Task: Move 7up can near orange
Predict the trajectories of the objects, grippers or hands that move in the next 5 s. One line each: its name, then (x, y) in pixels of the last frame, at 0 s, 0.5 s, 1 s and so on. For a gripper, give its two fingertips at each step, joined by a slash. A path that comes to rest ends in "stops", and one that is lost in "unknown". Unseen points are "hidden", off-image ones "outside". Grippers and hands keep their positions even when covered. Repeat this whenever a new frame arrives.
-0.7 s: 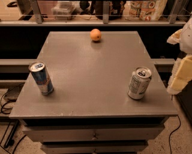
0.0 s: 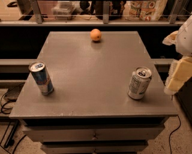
silver 7up can: (139, 83) (139, 83) (139, 83) (139, 83) (139, 83) (141, 78) (145, 63) (149, 44) (144, 38) (134, 37) (120, 32)
white robot gripper with yellow padded fingers: (168, 92)/(164, 42) (157, 94)/(153, 49) (148, 93)/(146, 57) (142, 92)/(140, 65) (135, 91)/(134, 73) (137, 83)/(136, 66) (140, 68)/(140, 52) (144, 48)/(145, 34) (139, 42)/(141, 29) (129, 40)/(130, 28) (114, 33)/(117, 23)

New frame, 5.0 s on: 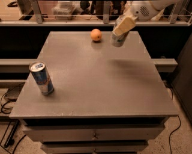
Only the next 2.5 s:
silver 7up can: (120, 32) (119, 32) (117, 32) (115, 33) (113, 35) (111, 35)
white robot gripper with yellow padded fingers: (114, 33)/(117, 23) (113, 33)/(115, 24) (111, 32)/(114, 24) (110, 32)/(112, 25) (107, 34)/(110, 26) (106, 35)/(109, 27)

